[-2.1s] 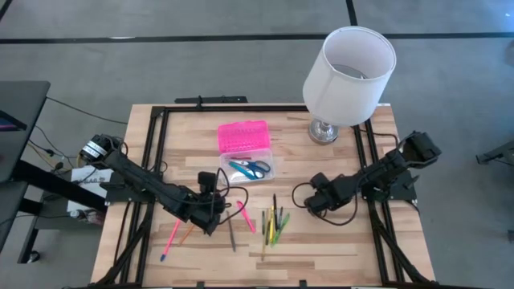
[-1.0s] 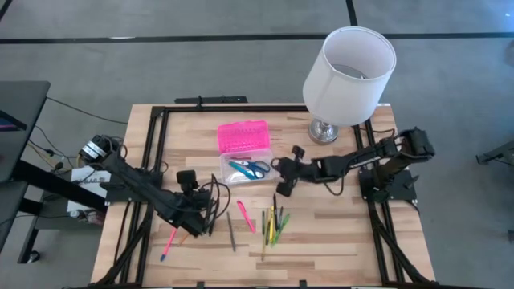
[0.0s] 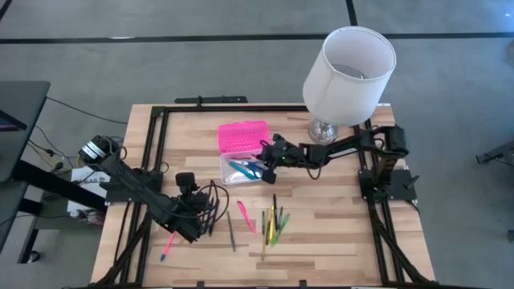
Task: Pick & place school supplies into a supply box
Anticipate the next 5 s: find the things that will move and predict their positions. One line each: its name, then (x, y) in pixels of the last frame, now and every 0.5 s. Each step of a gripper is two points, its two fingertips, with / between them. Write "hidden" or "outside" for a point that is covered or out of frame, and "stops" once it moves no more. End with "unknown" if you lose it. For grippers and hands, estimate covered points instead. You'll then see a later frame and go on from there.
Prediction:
orange pencil: (190, 230) hidden hidden hidden hidden hidden (186, 220) hidden hidden hidden hidden
pink pencil with blue eraser: (171, 238) (171, 238) (171, 238) (171, 238) (171, 238) (168, 238) (155, 234) stops
robot's left gripper: (199, 187)/(201, 196) (198, 191)/(199, 200) (195, 199)/(198, 208) (197, 205)/(199, 215) (199, 208)/(202, 217) (199, 206)/(202, 213) (200, 208)/(201, 209) (203, 206)/(203, 207) (204, 194)/(204, 194) (235, 171)/(236, 172) (252, 151)/(252, 152)
robot's right gripper: (257, 157)/(257, 157) (253, 160)/(254, 155) (254, 165)/(256, 159) (255, 175)/(255, 168) (272, 186)/(272, 179) (281, 188)/(281, 181) stops

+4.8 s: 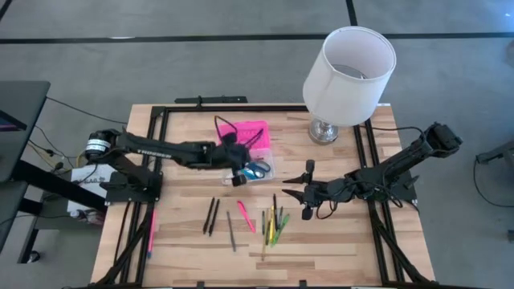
bright green pen: (280, 230) (280, 230) (280, 230) (280, 230) (280, 230) (280, 230) (280, 230) (280, 230) (278, 229) (281, 225) (287, 220)
dark gray marker: (263, 222) (263, 222) (263, 222) (263, 222) (263, 222) (263, 222) (263, 222) (263, 222) (262, 222) (257, 221) (252, 220)
yellow pen: (271, 225) (271, 225) (271, 225) (271, 225) (271, 225) (271, 225) (271, 225) (271, 225) (270, 223) (268, 218) (267, 212)
robot's left gripper: (250, 157)/(251, 158) (256, 153)/(257, 154) (256, 155)/(257, 157) (251, 167)/(252, 174) (230, 195)/(230, 202) (215, 202)/(217, 209) (213, 203)/(215, 210) (213, 203)/(214, 210) (212, 204)/(213, 211) (208, 202)/(210, 208) (207, 203)/(209, 210)
robot's right gripper: (283, 190)/(283, 183) (283, 190)/(283, 183) (283, 190)/(283, 183) (286, 197)/(285, 190) (281, 219)/(279, 213) (282, 229)/(279, 223) (283, 227)/(281, 221) (284, 228)/(282, 222) (286, 225)/(284, 219) (289, 223)/(289, 222) (295, 222)/(295, 221)

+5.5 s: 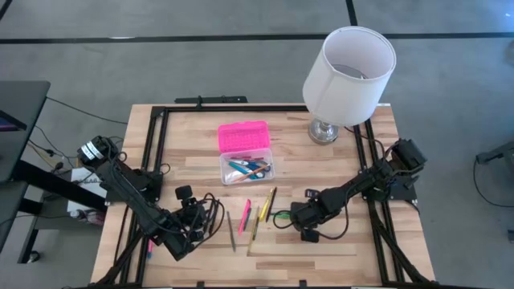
bright green pen: (292, 215) (294, 215) (292, 215) (290, 214) (267, 181) (251, 160) stops
robot's left gripper: (207, 202)/(209, 209) (207, 203)/(209, 210) (207, 203)/(209, 210) (207, 203)/(209, 210) (207, 202)/(209, 209) (207, 199)/(209, 206) (207, 198)/(209, 204) (207, 197)/(209, 204) (206, 198)/(209, 204) (187, 208)/(190, 214) (163, 223)/(166, 229)
robot's right gripper: (304, 221)/(304, 218) (305, 219)/(305, 218) (304, 216)/(304, 216) (295, 216)/(295, 216) (266, 181)/(266, 181) (261, 160)/(261, 160) (260, 164)/(260, 163) (259, 161)/(259, 159) (258, 163)/(259, 157) (257, 173)/(256, 167) (257, 175)/(256, 169)

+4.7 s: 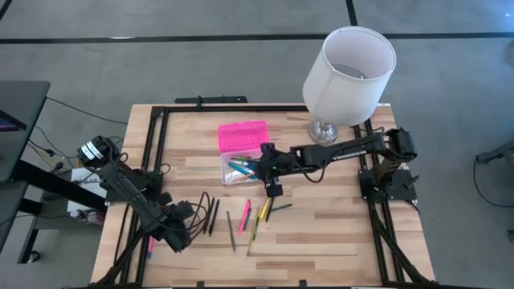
pink pencil with blue eraser: (152, 234) (152, 234) (152, 234) hidden hidden (152, 234) (152, 234) hidden hidden hidden (164, 238)
robot's left gripper: (175, 216)/(178, 222) (161, 227)/(162, 233) (155, 231)/(155, 237) (150, 235)/(149, 240) (151, 235)/(150, 240) (169, 232)/(167, 237) (151, 233)/(150, 238) (153, 236)/(152, 241) (147, 241)/(147, 246) (148, 248)/(148, 249) (148, 248)/(148, 248)

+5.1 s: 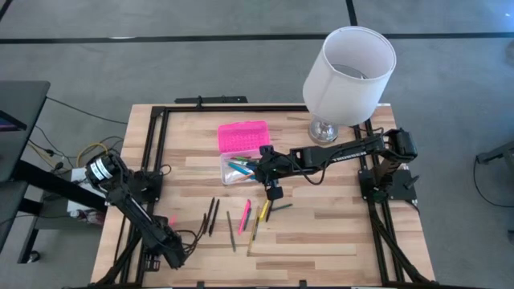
pink pencil with blue eraser: (164, 238) (173, 242) (177, 243) (177, 243) (187, 246) (196, 249) (198, 248) hidden hidden hidden (197, 250)
robot's left gripper: (151, 248)/(151, 248) (156, 221)/(156, 221) (169, 228)/(169, 228) (167, 248)/(167, 248) (184, 245)/(184, 245) (192, 235)/(192, 235) (202, 246)/(202, 246) (201, 258)/(201, 258) (195, 256)/(195, 256) (193, 254)/(193, 254) (189, 241)/(187, 248)
robot's right gripper: (256, 178)/(255, 173) (256, 179)/(255, 173) (257, 179)/(256, 173) (258, 179)/(257, 173) (259, 179)/(258, 173) (265, 172)/(265, 166) (267, 179)/(266, 173) stops

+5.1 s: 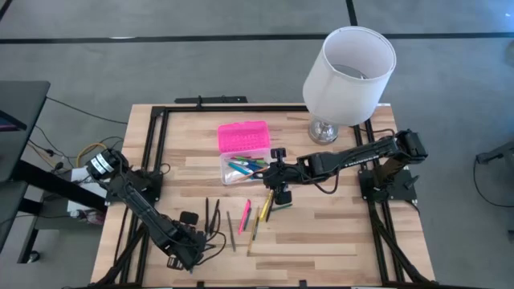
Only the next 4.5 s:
pink pencil with blue eraser: (197, 250) hidden hidden hidden hidden (222, 239) (240, 191) (247, 156) (248, 149) (247, 153)
robot's left gripper: (189, 239)/(187, 248) (194, 241)/(188, 247) (193, 241)/(190, 244) (197, 238)/(196, 239) (199, 239)/(199, 240) (216, 221)/(216, 222) (232, 165)/(232, 166) (248, 153)/(248, 153) (250, 152)/(250, 153) (246, 155)/(246, 158)
robot's right gripper: (266, 179)/(266, 173) (267, 179)/(266, 173) (266, 179)/(265, 173) (269, 180)/(268, 175) (269, 180)/(268, 174) (280, 172)/(280, 166) (290, 168)/(291, 163) (306, 169)/(308, 163) (315, 184)/(316, 178) (311, 189)/(311, 182)

